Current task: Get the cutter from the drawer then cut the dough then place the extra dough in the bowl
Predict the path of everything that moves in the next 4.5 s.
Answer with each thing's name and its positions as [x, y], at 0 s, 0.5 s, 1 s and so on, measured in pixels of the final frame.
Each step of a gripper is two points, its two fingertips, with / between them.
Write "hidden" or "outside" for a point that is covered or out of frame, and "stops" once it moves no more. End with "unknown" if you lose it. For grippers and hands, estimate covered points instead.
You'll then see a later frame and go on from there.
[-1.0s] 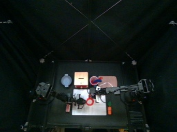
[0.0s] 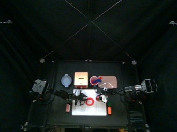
red dough ring: [90, 102] [90, 102] [90, 102] [90, 102] [83, 94] [76, 86] [69, 77] [66, 79] [68, 81] [69, 81]
robot's left gripper: [88, 95]/[88, 100] [90, 94]/[89, 100] [90, 95]/[89, 101] [90, 96]/[89, 100] [88, 91]/[87, 96] [79, 79]/[79, 84] [68, 74]/[69, 78] [65, 75]/[68, 80] [65, 76]/[68, 79] [65, 77]/[68, 79]

